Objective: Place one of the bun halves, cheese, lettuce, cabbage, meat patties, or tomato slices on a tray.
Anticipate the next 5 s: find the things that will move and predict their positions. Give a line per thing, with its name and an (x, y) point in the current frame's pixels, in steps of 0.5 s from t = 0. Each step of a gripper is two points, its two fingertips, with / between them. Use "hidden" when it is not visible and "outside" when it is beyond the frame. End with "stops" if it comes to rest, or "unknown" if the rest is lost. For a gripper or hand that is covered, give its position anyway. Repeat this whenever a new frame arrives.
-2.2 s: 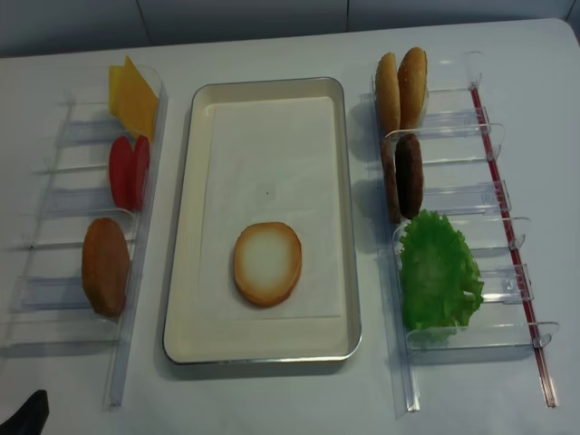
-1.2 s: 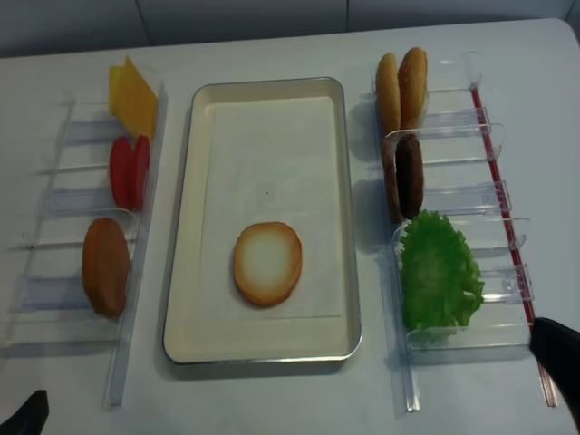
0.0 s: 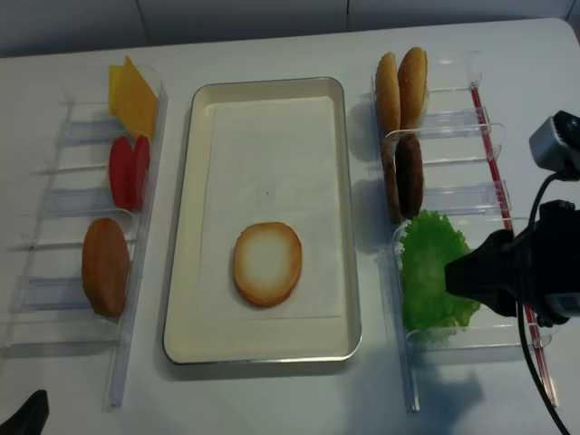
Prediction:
round green lettuce leaf: (437, 271) (437, 271) (437, 271) (435, 270) (431, 260) (423, 230) (380, 215) (321, 227) (276, 243) (238, 259) (223, 267)
right gripper: (445, 277)/(452, 286) (436, 266)/(445, 277) (432, 260)/(442, 272) (436, 259)/(442, 267) (437, 243)/(440, 249) (428, 213)/(431, 220) (382, 199)/(386, 206) (325, 205)/(328, 212) (272, 214)/(276, 220) (222, 224)/(227, 229) (201, 231)/(206, 236)

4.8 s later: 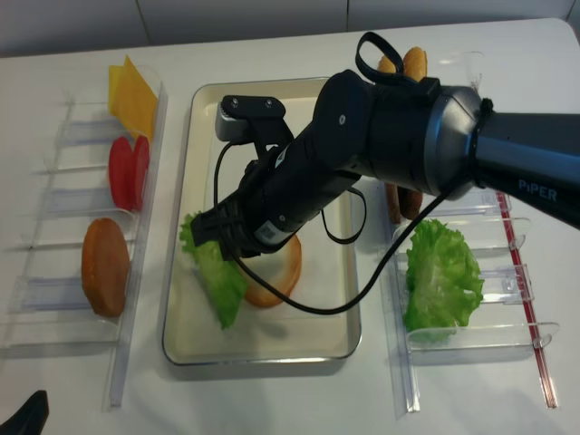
round green lettuce leaf: (215, 268) (235, 265) (249, 262) (260, 258) stops
right gripper: (192, 230)/(198, 235) (212, 232)/(217, 236) (225, 230)/(230, 235) (234, 231)/(245, 237) (238, 236)/(272, 251) (250, 229)/(285, 241) (280, 214)/(320, 222) (333, 217)/(373, 224) (435, 266)/(457, 277) (537, 315)/(541, 330) outside

